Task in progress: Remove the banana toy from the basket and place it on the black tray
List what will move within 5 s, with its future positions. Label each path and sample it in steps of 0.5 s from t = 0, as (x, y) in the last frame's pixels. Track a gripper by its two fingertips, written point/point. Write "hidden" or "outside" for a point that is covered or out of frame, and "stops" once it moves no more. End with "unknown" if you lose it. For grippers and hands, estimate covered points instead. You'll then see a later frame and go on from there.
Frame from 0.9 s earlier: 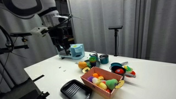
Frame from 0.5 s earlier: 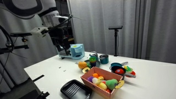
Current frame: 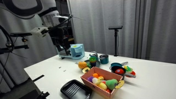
yellow plush banana toy: (100, 83) (100, 83) (100, 83) (100, 83) (100, 83) (100, 83) (100, 83) (100, 83) (100, 84) (100, 84) (97, 73)
black two-finger gripper: (60, 51)/(68, 54) (68, 49)/(76, 53) (75, 50)/(82, 55) (82, 51)/(88, 57) (90, 51)/(94, 56) (96, 60)/(99, 65) (97, 71)/(99, 76) (98, 77)/(99, 82) (98, 80)/(100, 85) (99, 82)/(100, 85) (96, 71)/(97, 73)

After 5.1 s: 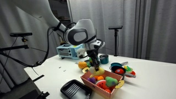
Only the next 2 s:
yellow plush banana toy: (97, 72) (84, 63) (79, 68) (75, 74) (72, 79)
black two-finger gripper: (95, 69)/(97, 71) (83, 60)/(85, 62) (79, 65)/(81, 67) (75, 71)/(77, 73) (72, 75)/(75, 77)

